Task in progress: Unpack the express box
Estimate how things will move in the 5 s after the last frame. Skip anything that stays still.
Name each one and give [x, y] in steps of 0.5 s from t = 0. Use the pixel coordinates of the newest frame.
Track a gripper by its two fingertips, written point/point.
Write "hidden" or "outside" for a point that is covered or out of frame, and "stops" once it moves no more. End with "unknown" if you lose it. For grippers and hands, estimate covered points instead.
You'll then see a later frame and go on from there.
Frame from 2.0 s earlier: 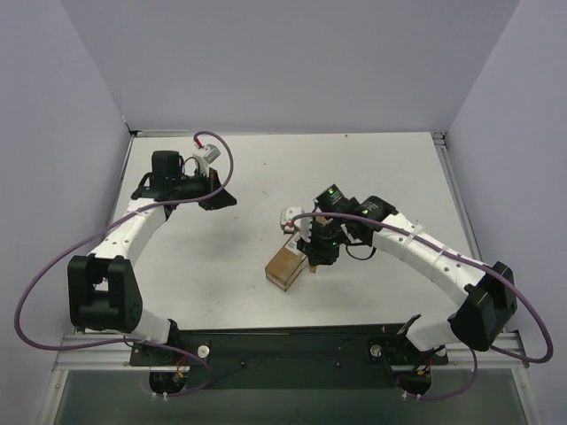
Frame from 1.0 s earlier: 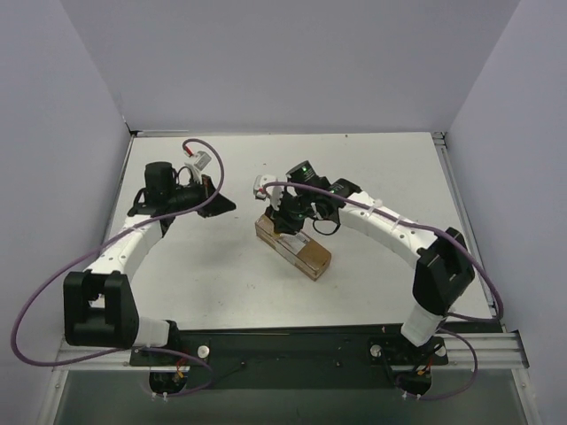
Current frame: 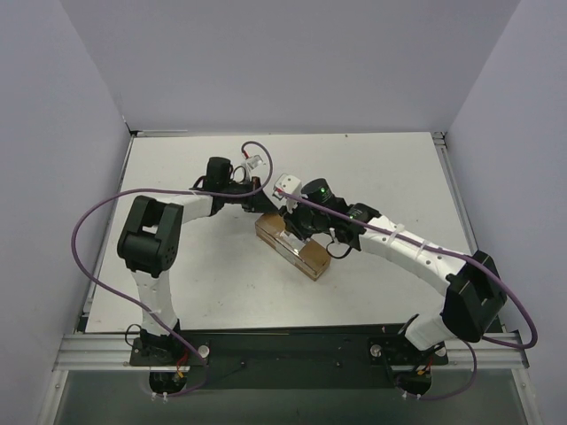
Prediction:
small yellow box cutter: [292, 229] [292, 234] [291, 236] [294, 238] [296, 238] [297, 238] [297, 240] [298, 241] [298, 242] [301, 242] [312, 247]
robot's right gripper: [287, 228]/[288, 225] [283, 232]/[285, 230] [283, 237]/[284, 234] [285, 238]/[287, 235] [288, 238]/[290, 235] [288, 239]/[290, 236] [288, 238]/[290, 235] [290, 241]/[292, 239] [291, 239]/[293, 236] [295, 242]/[297, 240] [307, 248]/[309, 245]

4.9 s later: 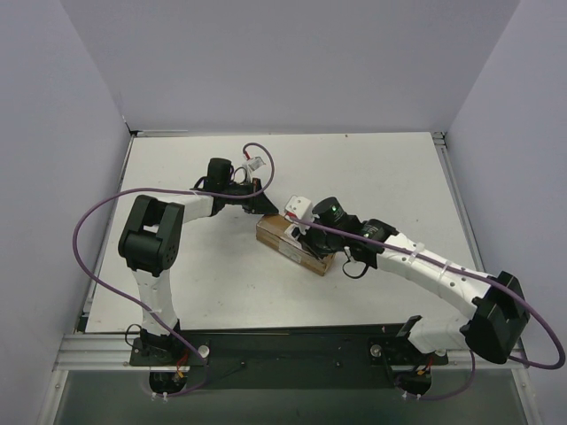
brown cardboard express box: [296, 244] [297, 246] [299, 248] [300, 247] [300, 247] [302, 243] [302, 236] [302, 234] [297, 234] [290, 231] [289, 231]
small yellow box cutter: [309, 244] [321, 254] [333, 260] [336, 233] [364, 212] [377, 208] [377, 210] [364, 215] [344, 218] [326, 203] [338, 200]
robot's left gripper: [279, 212]/[279, 212] [279, 214]/[279, 214] [280, 216]/[280, 216] [282, 200]/[284, 202] [295, 211]/[295, 211] [304, 228]/[304, 228] [287, 196]/[289, 197] [269, 168]/[274, 170] [261, 210]/[266, 212] [245, 224]/[250, 228] [274, 193]/[283, 201]
robot's right gripper: [304, 247]/[306, 244] [317, 256]/[318, 253] [329, 262]/[330, 260] [327, 228]/[329, 225] [371, 203]/[374, 202] [376, 202]/[379, 201] [377, 205]/[380, 205] [358, 208]/[361, 207] [340, 220]/[342, 218] [321, 198]/[324, 197] [346, 185]/[349, 184]

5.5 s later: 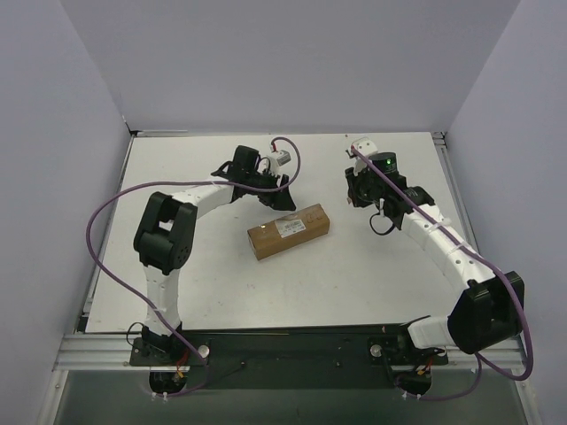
brown cardboard express box: [289, 231] [284, 238] [278, 246] stops
small yellow box cutter: [352, 198] [350, 202] [347, 205] [338, 207] [325, 215] [319, 219] stops
robot's left gripper: [286, 202]/[296, 208] [280, 218]/[289, 224] [281, 213]/[288, 221] [296, 213]/[304, 220] [299, 220]/[306, 225] stops
robot's right gripper: [350, 193]/[353, 192] [347, 199]/[350, 198] [346, 201]/[349, 200] [336, 199]/[339, 198] [321, 213]/[323, 212] [319, 211]/[322, 209] [315, 212]/[318, 210] [313, 213]/[316, 212] [313, 216]/[315, 215] stops

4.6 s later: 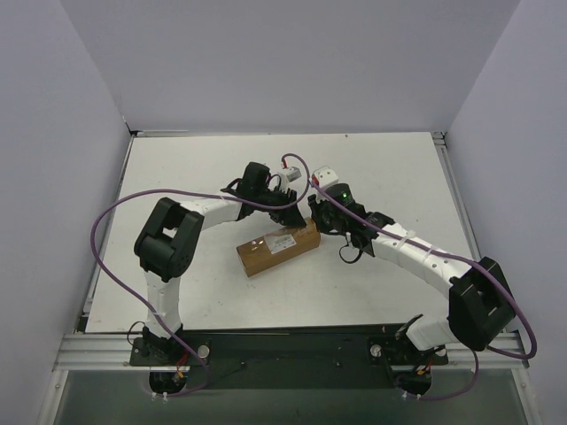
small yellow box cutter: [315, 220] [316, 221] [317, 223] [319, 224] [318, 225] [312, 224] [307, 224] [303, 223] [302, 226] [307, 227] [334, 222]
robot's left gripper: [300, 222]/[306, 226] [301, 223]/[306, 226] [301, 223]/[306, 226] [303, 224]/[307, 226] [303, 224]/[307, 225] [291, 223]/[296, 225] [288, 216]/[288, 216] [295, 230]/[295, 230] [296, 228]/[296, 228] [297, 228]/[297, 228] [291, 208]/[293, 209]
robot's right gripper: [313, 217]/[316, 216] [315, 220]/[318, 218] [316, 221]/[319, 220] [318, 224]/[321, 223] [317, 224]/[320, 222] [308, 223]/[310, 221] [305, 223]/[307, 221] [303, 223]/[306, 221] [307, 229]/[310, 228] [309, 223]/[312, 222] [335, 209]/[338, 207]

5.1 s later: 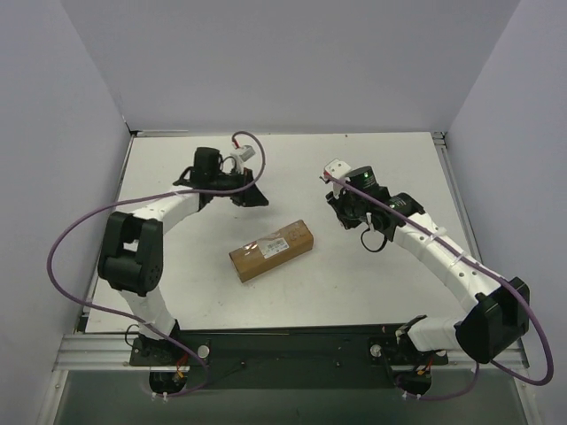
brown cardboard express box: [271, 251] [271, 251] [288, 246] [315, 239] [317, 238] [317, 238] [317, 238] [315, 236] [318, 229] [321, 225] [321, 225]
small yellow box cutter: [342, 220] [337, 237] [340, 233] [349, 227] [354, 225] [338, 222] [338, 243] [338, 234] [342, 225] [330, 222] [306, 224]
robot's left gripper: [267, 201]/[269, 203] [226, 254]/[226, 254] [242, 254]/[242, 254] [275, 242]/[275, 242] [264, 222]/[266, 225] [280, 199]/[286, 204] [269, 224]/[273, 225] [273, 255]/[273, 255] [286, 246]/[286, 246] [262, 233]/[268, 235] [290, 202]/[291, 203]
robot's right gripper: [338, 217]/[341, 215] [333, 234]/[335, 232] [334, 232]/[336, 230] [349, 223]/[352, 221] [348, 215]/[350, 213] [333, 218]/[335, 216] [333, 252]/[335, 249] [339, 231]/[340, 229] [340, 222]/[342, 220] [328, 212]/[330, 210] [285, 220]/[287, 217]

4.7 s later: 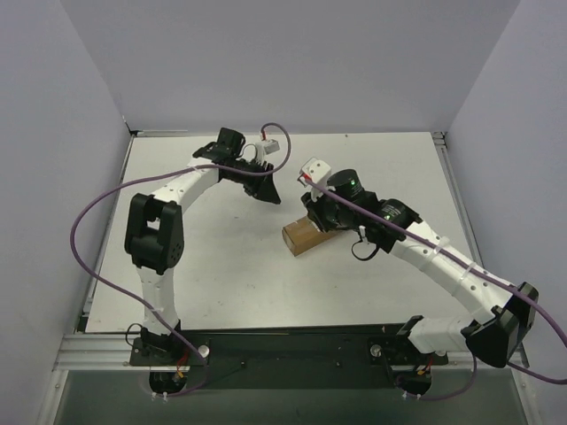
small yellow box cutter: [315, 221] [296, 227] [292, 234] [291, 237] [291, 238] [291, 239] stops
robot's left gripper: [276, 199]/[281, 203] [303, 215]/[304, 215] [313, 227]/[313, 227] stops
robot's right gripper: [309, 215]/[311, 213] [286, 222]/[289, 220] [291, 225]/[294, 222] [287, 226]/[290, 224] [287, 229]/[289, 227] [287, 230]/[290, 228] [287, 228]/[290, 226] [287, 227]/[290, 226] [287, 228]/[290, 226] [288, 230]/[290, 228] [294, 237]/[296, 235]

